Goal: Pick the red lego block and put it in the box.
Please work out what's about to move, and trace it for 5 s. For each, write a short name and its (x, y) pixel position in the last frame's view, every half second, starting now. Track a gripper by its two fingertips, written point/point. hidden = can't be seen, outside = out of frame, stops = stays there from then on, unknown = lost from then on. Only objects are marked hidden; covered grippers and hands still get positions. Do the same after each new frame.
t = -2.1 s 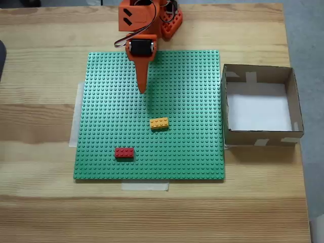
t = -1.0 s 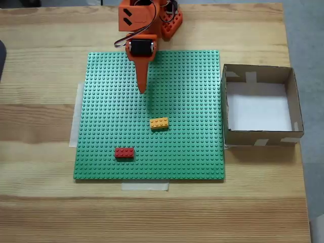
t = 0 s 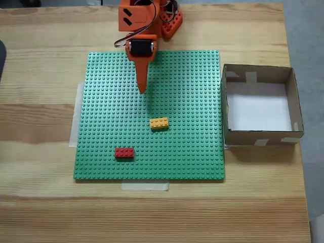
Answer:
gripper: (143, 97)/(143, 97) (143, 97)/(143, 97) (143, 97)/(143, 97) (143, 97)/(143, 97) (143, 97)/(143, 97) (143, 97)/(143, 97) (142, 97)/(142, 97) (143, 97)/(143, 97) (142, 93)/(142, 93) (138, 88)/(138, 88) (126, 88)/(126, 88)

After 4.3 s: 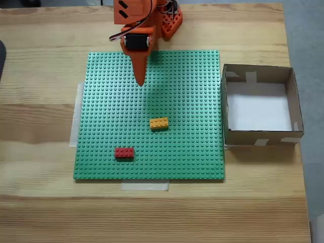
gripper: (140, 88)/(140, 88) (128, 91)/(128, 91) (126, 89)/(126, 89) (115, 107)/(111, 114) (108, 124)/(104, 133) (113, 132)/(110, 143) (124, 139)/(121, 157) (125, 141)/(122, 159) (125, 141)/(122, 160) (124, 142)/(121, 161) (122, 143)/(118, 163)

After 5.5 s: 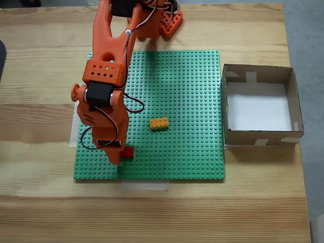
red lego block: (124, 153) (124, 153) (124, 153) (124, 153) (125, 153) (125, 153) (125, 153) (120, 150) (123, 144) (160, 122) (195, 100)
gripper: (121, 146)/(117, 165) (119, 150)/(115, 169) (118, 152)/(113, 170) (116, 154)/(114, 164) (116, 155)/(114, 162) (115, 155)/(114, 162) (115, 155)/(114, 161) (113, 153)/(111, 158) (114, 146)/(112, 152) (145, 127)/(145, 133) (190, 103)/(193, 107)

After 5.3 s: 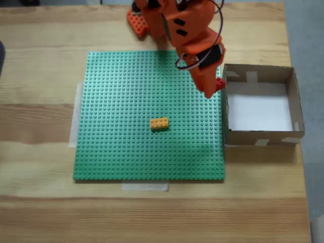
red lego block: (214, 87) (236, 80) (257, 93) (270, 98) (275, 101) (279, 102) (283, 103) (281, 114) (279, 125) stops
gripper: (204, 94)/(208, 98) (228, 86)/(233, 89) (248, 101)/(254, 104) (263, 106)/(269, 109) (269, 109)/(275, 112) (272, 112)/(278, 115) (279, 112)/(286, 115) (277, 115)/(283, 118) (273, 122)/(292, 133) (249, 118)/(265, 126) (190, 115)/(197, 121)

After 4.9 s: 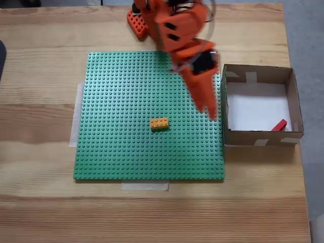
gripper: (207, 115)/(216, 121) (141, 105)/(141, 106) (143, 93)/(143, 93) (144, 95)/(144, 95) stops

